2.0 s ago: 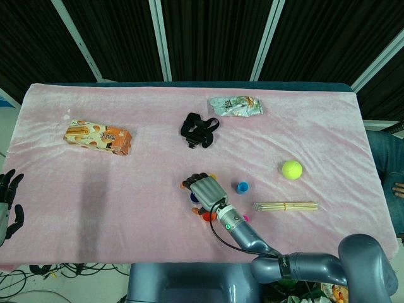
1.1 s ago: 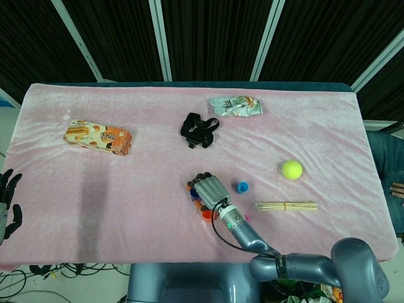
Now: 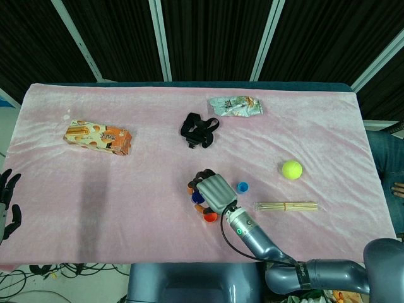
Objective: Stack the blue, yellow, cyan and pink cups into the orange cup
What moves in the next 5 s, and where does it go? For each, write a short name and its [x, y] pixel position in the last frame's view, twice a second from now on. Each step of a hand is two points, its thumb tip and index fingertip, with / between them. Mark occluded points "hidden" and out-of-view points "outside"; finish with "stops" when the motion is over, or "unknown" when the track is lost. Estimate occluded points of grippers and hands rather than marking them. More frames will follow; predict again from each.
dark blue cup: [198, 197] [207, 210] [209, 213] stops
yellow cup: hidden [211, 180] [211, 180] [211, 180] [211, 180] [211, 180] [211, 180] [212, 180] [211, 185] [211, 200] [214, 212]
right robot hand: [196, 206]/[191, 193] [205, 218]/[199, 206] [207, 221]/[201, 209] [210, 222]/[204, 210] [211, 221]/[197, 196] [215, 191]/[205, 165] [211, 187]/[205, 166] [213, 187]/[209, 172] [211, 192]/[207, 178] [213, 207]/[206, 193] [216, 220]/[209, 206]

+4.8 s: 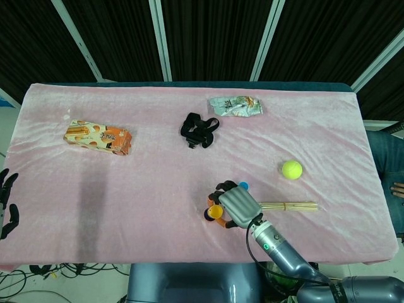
cyan cup: [242, 187] [242, 187] [242, 187] [242, 187] [242, 187] [242, 187] [242, 187] [243, 188] [243, 187] [227, 199] [213, 213]
right robot hand: [217, 219]/[210, 205] [214, 222]/[208, 208] [214, 222]/[208, 208] [217, 219]/[209, 204] [229, 206]/[220, 188] [246, 193]/[239, 175] [247, 195]/[241, 179] [243, 195]/[239, 183] [241, 194]/[238, 183] [226, 207]/[221, 194] [211, 220]/[206, 208]

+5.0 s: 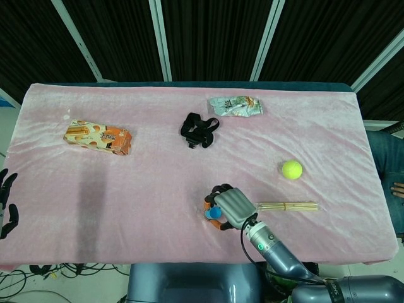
pink cup: hidden hidden hidden hidden [243, 220] [243, 220] [243, 220] [243, 219] [235, 213] [221, 207] [214, 211]
right robot hand: [211, 220]/[206, 208] [210, 221]/[205, 209] [213, 221]/[208, 209] [221, 219]/[210, 196] [237, 230]/[225, 204] [241, 231]/[233, 210] [242, 229]/[236, 214] [241, 227]/[238, 216] [233, 220]/[230, 210] [220, 214]/[215, 204] [213, 218]/[208, 208]

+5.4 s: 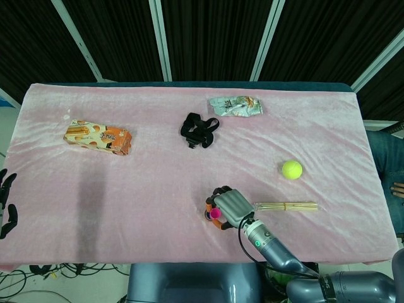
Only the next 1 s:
right robot hand: [213, 220]/[208, 210] [214, 219]/[209, 209] [219, 222]/[205, 196]

